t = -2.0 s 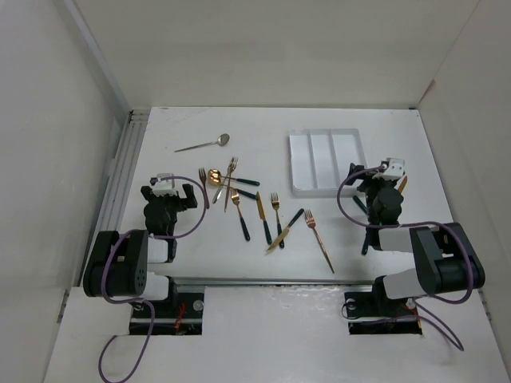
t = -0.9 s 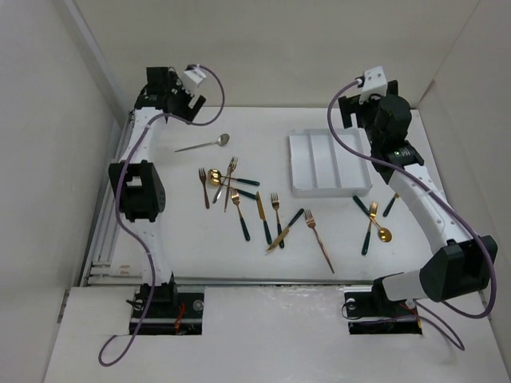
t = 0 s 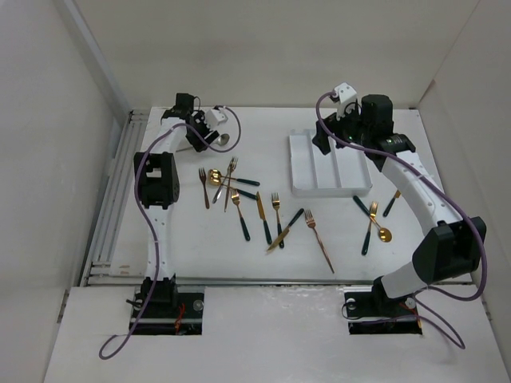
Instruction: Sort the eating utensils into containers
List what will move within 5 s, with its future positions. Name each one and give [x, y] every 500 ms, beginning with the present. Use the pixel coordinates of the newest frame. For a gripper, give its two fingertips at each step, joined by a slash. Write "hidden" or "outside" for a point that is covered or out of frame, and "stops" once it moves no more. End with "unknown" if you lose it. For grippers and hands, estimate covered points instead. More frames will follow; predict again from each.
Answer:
silver spoon: [204, 144] [204, 144] [204, 138] [223, 107] [285, 118] [316, 130] [318, 128] [318, 128] [315, 130] [320, 131] [350, 135]
robot's left gripper: [199, 137]/[207, 149] [205, 145]/[206, 146] [206, 138]/[207, 138] [223, 108]/[225, 108] [286, 117]/[287, 117] [316, 130]/[317, 129] [319, 127]/[320, 127] [318, 128]/[319, 128] [315, 130]/[316, 130] [301, 127]/[318, 124] [233, 93]/[260, 101]
robot's right gripper: [312, 139]/[333, 125] [315, 138]/[336, 125] [323, 139]/[347, 130] [336, 143]/[362, 143] [342, 139]/[366, 146] [343, 146]/[367, 151] [313, 151]/[329, 155] [308, 149]/[321, 152] [304, 143]/[310, 145] [308, 144]/[309, 144] [348, 145]/[349, 145]

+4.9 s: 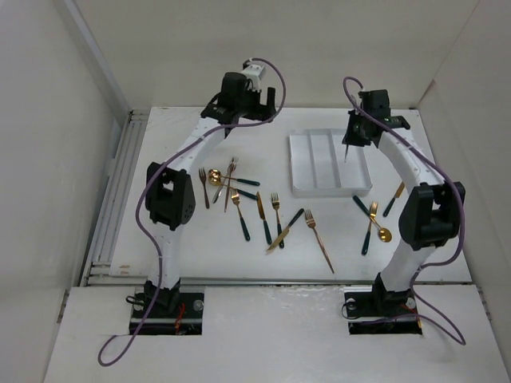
silver spoon: [350, 130] [350, 156] [350, 162] stops
dark brown fork: [204, 188] [204, 188] [204, 188] [203, 186] [197, 177] [191, 168] [242, 144] [301, 138] [299, 154] [302, 164] [303, 164]
robot's left gripper: [252, 106]/[276, 112] [200, 105]/[225, 113] [204, 169]/[222, 177] [195, 185]/[211, 190] [196, 191]/[205, 192] [192, 186]/[193, 186] [221, 130]/[222, 130] [301, 146]/[303, 146] [299, 158]/[301, 158] [291, 152]/[297, 151] [206, 105]/[213, 104]
robot's right gripper: [344, 142]/[345, 143] [352, 169]/[353, 169] [345, 165]/[360, 165] [343, 139]/[360, 139] [347, 135]/[365, 137] [354, 133]/[372, 135] [347, 146]/[362, 149] [361, 147]/[376, 152] [356, 151]/[377, 159] [315, 195]/[338, 197] [305, 235]/[324, 236]

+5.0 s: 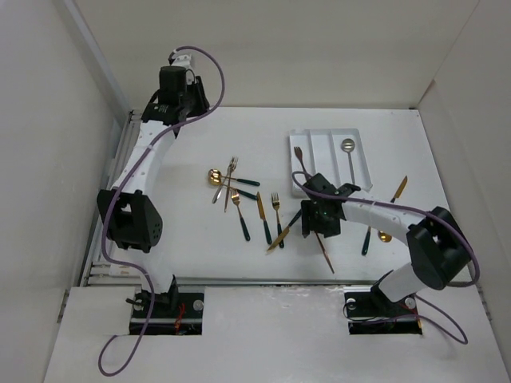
copper fork: [319, 240] [315, 241] [304, 194] [305, 162] [302, 162] stops
gold spoon with green handle: [233, 178] [233, 178] [233, 178] [233, 178] [233, 178] [233, 178] [233, 178] [238, 175] [242, 164] [296, 148] [341, 148]
robot's left gripper: [202, 106]/[209, 105] [192, 116]/[199, 115] [186, 116]/[194, 116] [183, 118]/[191, 117] [187, 134]/[194, 134] [197, 170]/[204, 171] [180, 162]/[188, 163] [177, 161]/[185, 161] [179, 162]/[187, 162] [181, 163]/[188, 163] [183, 166]/[191, 166]
robot's right gripper: [305, 236]/[323, 236] [312, 237]/[312, 237] [305, 205]/[305, 205] [307, 145]/[307, 145] [297, 155]/[312, 153] [262, 164]/[276, 158] [238, 181]/[252, 173] [240, 182]/[245, 179] [246, 184]/[246, 183] [299, 118]/[301, 118] [341, 156]/[343, 156]

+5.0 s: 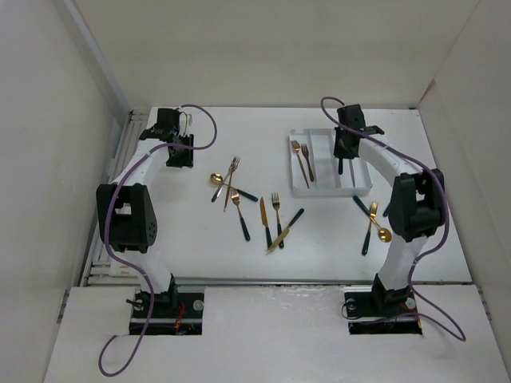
gold spoon with green handle: [341, 149] [344, 162] stops
robot's right gripper: [341, 156]/[343, 156] [343, 163]/[355, 164] [253, 168]/[270, 158] [272, 204]/[290, 198] [293, 204]/[306, 184] [297, 223]/[295, 200] [292, 221]/[291, 210] [287, 230]/[285, 222] [286, 237]/[283, 220] [286, 237]/[290, 221] [285, 225]/[287, 222]

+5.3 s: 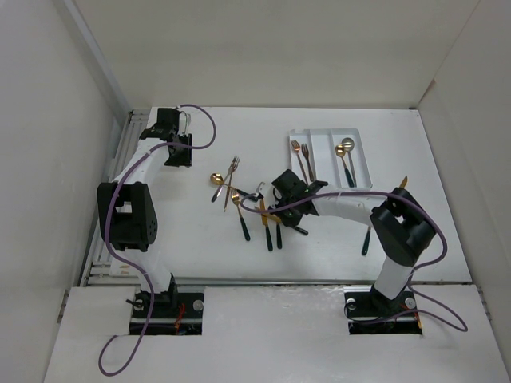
gold knife with green handle: [282, 220] [289, 200] [321, 152] [325, 151] [323, 160] stops
gold fork with green handle: [277, 221] [276, 222] [276, 222] [276, 222] [276, 222] [276, 222] [276, 222] [276, 222] [276, 222] [276, 222] [277, 161]
robot's left gripper: [180, 165]/[188, 165] [180, 165]/[188, 165] [175, 157]/[183, 157] [167, 156]/[184, 156] [158, 145]/[187, 143] stops
robot's right gripper: [285, 224]/[285, 224] [286, 198]/[286, 198] [329, 145]/[329, 145] [327, 155]/[331, 155] [350, 145]/[377, 150] [359, 199]/[378, 211] [332, 198]/[352, 206] [272, 226]/[284, 224] [272, 229]/[280, 228] [279, 231]/[279, 231] [274, 183]/[275, 183]

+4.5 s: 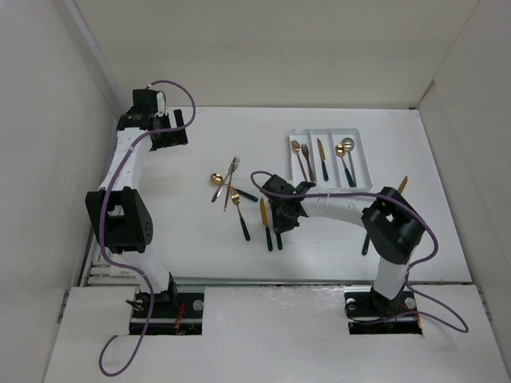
gold spoon with green handle: [234, 188] [234, 188] [234, 188] [234, 188] [234, 188] [231, 185] [223, 180] [216, 174] [210, 169] stops
gold fork with green handle: [276, 222] [277, 159] [304, 134] [304, 143] [303, 152] stops
gold knife with green handle: [266, 223] [266, 223] [266, 223] [266, 223] [266, 223] [269, 214] [276, 188] [283, 163] [305, 145] [328, 145] [328, 153]
robot's left gripper: [157, 148]/[185, 143] [156, 148]/[184, 143] [151, 148]/[180, 143] [148, 149]/[177, 143] [148, 149]/[176, 143] [149, 149]/[177, 143] [149, 150]/[177, 144] [149, 151]/[177, 145] [155, 154]/[181, 150] [170, 163]/[195, 160] [188, 180]/[210, 175]
robot's right gripper: [279, 231]/[279, 231] [274, 183]/[275, 183] [306, 140]/[306, 140] [304, 152]/[310, 152] [290, 158]/[305, 156] [257, 224]/[272, 218] [266, 236]/[267, 236] [264, 209]/[265, 209] [315, 151]/[316, 151] [330, 157]/[331, 157] [319, 161]/[333, 159]

